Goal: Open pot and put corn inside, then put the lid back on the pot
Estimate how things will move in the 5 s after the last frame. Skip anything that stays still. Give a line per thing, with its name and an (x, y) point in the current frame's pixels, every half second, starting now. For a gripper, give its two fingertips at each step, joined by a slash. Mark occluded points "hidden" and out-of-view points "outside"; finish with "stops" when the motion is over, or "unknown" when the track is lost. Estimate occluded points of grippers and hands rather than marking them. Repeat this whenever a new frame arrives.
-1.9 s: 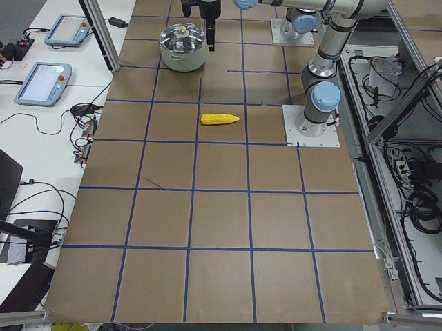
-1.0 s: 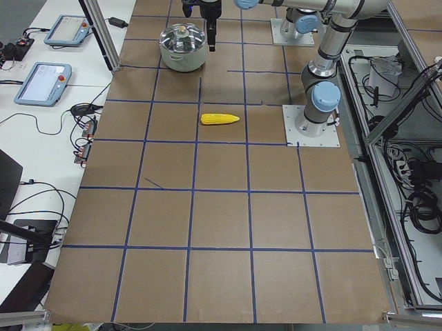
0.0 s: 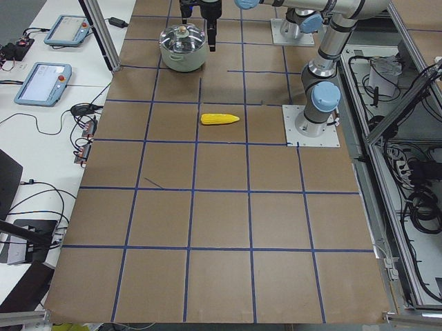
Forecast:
glass pot lid: (182, 37) (182, 37) (182, 37) (182, 36) (182, 30) (181, 25) hidden hidden hidden hidden hidden
yellow corn cob: (219, 119) (219, 119) (219, 119) (219, 119) (219, 119) (219, 119) (219, 119) (219, 119) (219, 119) (218, 119) (205, 96)
robot's left gripper: (213, 52)/(213, 38) (213, 52)/(213, 38) (213, 52)/(214, 38) (213, 52)/(214, 38) (213, 52)/(214, 38) (214, 53)/(214, 39) (212, 84)/(213, 70) (215, 113)/(215, 98) (218, 125)/(219, 111) (217, 125)/(218, 116) (205, 106)/(206, 100)
robot's right gripper: (185, 24)/(184, 14) (188, 33)/(187, 23) (183, 36)/(183, 25) (183, 36)/(183, 26) (184, 35)/(183, 29) (182, 19)/(182, 14) outside outside outside outside outside

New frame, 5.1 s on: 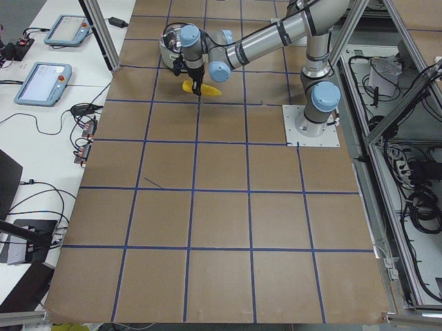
glass pot lid: hidden hidden hidden hidden hidden hidden hidden (199, 7) (193, 16) (187, 28) (183, 34)
yellow corn cob: (201, 89) (188, 53) (181, 36) (181, 46) (182, 50) stops
robot's left gripper: (200, 96)/(201, 89) (187, 59)/(188, 54) (180, 42)/(181, 38) (182, 44)/(183, 39) (180, 47)/(182, 35) (184, 55)/(188, 40) (213, 54)/(215, 40) (218, 52)/(220, 38) (213, 52)/(215, 38) stops
robot's right gripper: outside outside outside outside outside outside outside outside (194, 14)/(194, 9) (188, 26)/(189, 21) (183, 33)/(184, 27)

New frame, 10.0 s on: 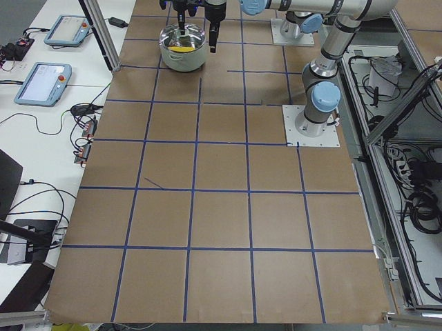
robot's right gripper: (184, 34)/(184, 28) (184, 35)/(184, 29) (183, 35)/(184, 29) (179, 30)/(180, 20) (178, 5)/outside outside outside outside outside stops

